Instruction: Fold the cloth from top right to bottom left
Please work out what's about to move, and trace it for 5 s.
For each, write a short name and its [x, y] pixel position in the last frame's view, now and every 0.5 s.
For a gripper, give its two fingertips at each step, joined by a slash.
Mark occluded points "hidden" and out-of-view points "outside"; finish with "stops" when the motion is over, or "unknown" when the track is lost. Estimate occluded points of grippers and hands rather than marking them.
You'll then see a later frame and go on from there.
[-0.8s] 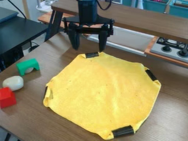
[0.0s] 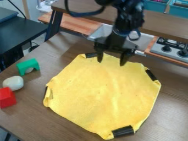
yellow cloth with black taped corners: [103, 93] [103, 93] [103, 93] [103, 93] [103, 93] [103, 93] [103, 93] [103, 93] [103, 92] [103, 92] [98, 93]
black robot gripper: [100, 62]/[122, 66] [121, 64]/[141, 66] [138, 74]/[157, 74] [142, 80]/[161, 80] [147, 82]/[164, 83] [150, 81]/[163, 82] [151, 79]/[157, 78] [152, 80]/[155, 79] [151, 81]/[154, 80] [145, 76]/[148, 75] [126, 72]/[129, 71]

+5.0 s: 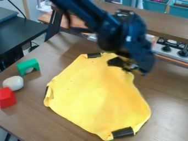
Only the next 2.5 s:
yellow cloth with black taped corners: [98, 93] [91, 96] [85, 97] [80, 96] [76, 98] [72, 100]
black robot gripper: [126, 72]/[129, 71] [95, 75]/[99, 74] [69, 77]/[72, 77] [51, 79]/[56, 79] [46, 76]/[60, 80] [42, 73]/[62, 81]

